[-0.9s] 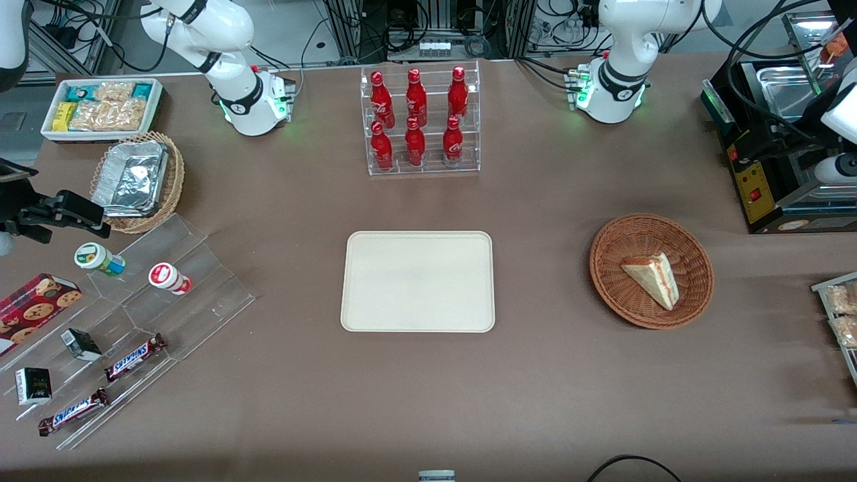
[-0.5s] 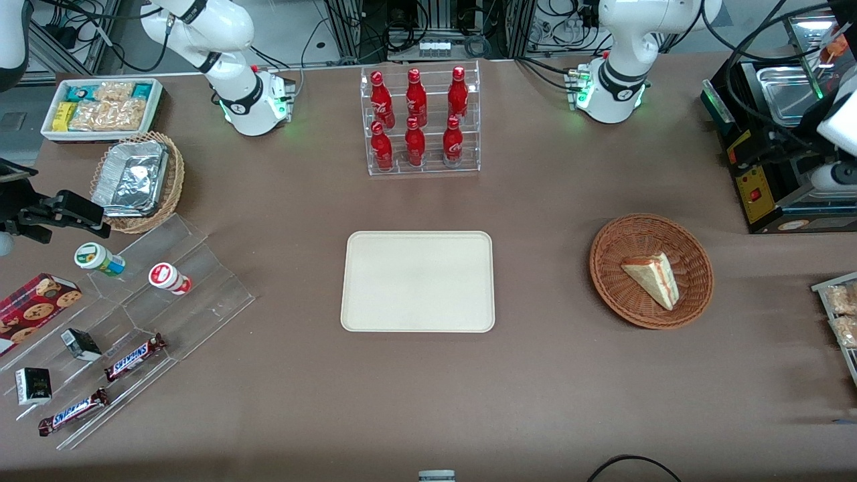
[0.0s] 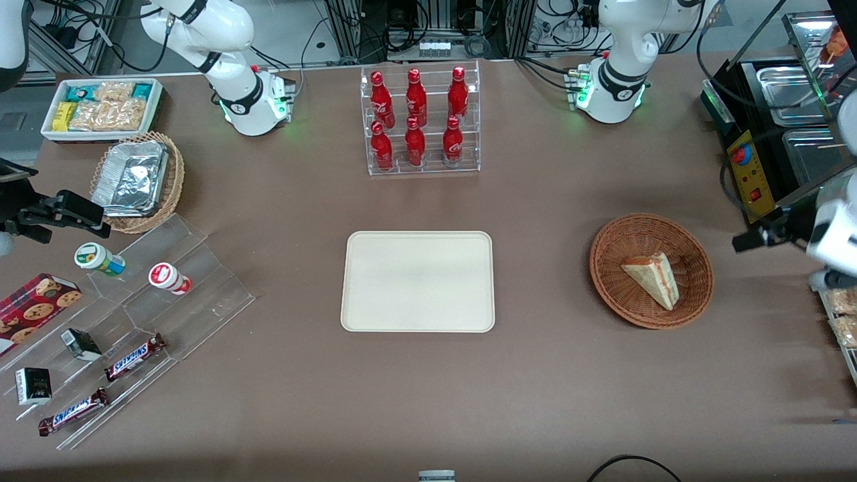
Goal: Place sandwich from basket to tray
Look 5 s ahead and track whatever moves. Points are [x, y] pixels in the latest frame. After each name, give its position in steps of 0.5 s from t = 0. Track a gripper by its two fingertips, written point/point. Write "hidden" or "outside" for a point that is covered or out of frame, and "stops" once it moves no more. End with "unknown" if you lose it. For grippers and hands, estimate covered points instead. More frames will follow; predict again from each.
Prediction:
triangular sandwich: [653, 278] [653, 278] [653, 278] [653, 278] [653, 278] [649, 273] [641, 263] [633, 253] [579, 254] [500, 263] [463, 272]
gripper: [737, 246]/[787, 232] [702, 288]/[732, 260] [658, 297]/[678, 265] [655, 283]/[676, 253] [651, 278]/[670, 250] [649, 276]/[666, 251] [663, 260]/[668, 253] [659, 249]/[661, 246] [586, 232]/[589, 231] [494, 241]/[497, 240] [460, 257]/[463, 257]

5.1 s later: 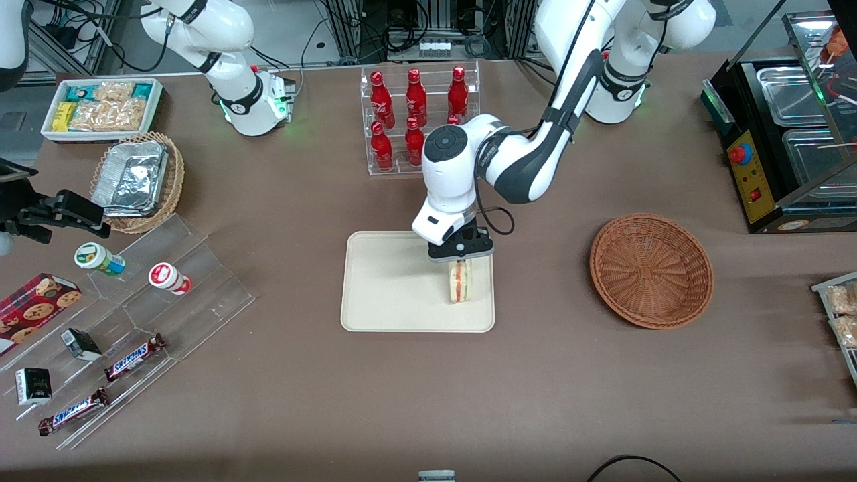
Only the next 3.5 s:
gripper: [460, 260]/[462, 259] [461, 264]/[463, 264] [461, 264]/[465, 263] [445, 261]/[475, 258] [446, 251]/[487, 244] [484, 245]/[529, 233] [585, 237]/[634, 222] [694, 214]/[745, 205]

